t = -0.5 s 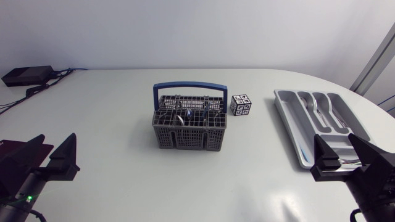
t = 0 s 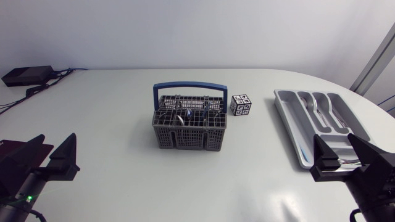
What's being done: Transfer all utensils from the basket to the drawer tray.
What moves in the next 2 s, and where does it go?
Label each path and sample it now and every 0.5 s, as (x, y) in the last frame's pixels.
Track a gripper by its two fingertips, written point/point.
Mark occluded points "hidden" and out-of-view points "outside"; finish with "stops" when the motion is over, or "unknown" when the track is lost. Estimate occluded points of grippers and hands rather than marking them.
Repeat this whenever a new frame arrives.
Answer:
robot's left gripper: (44, 135)/(78, 134) (43, 135)/(77, 134) (42, 118)/(75, 116) (75, 114)/(104, 119) (120, 109)/(143, 122)
robot's right gripper: (312, 136)/(348, 136) (312, 136)/(348, 136) (309, 125)/(345, 124) (288, 119)/(321, 116) (263, 135)/(289, 125)

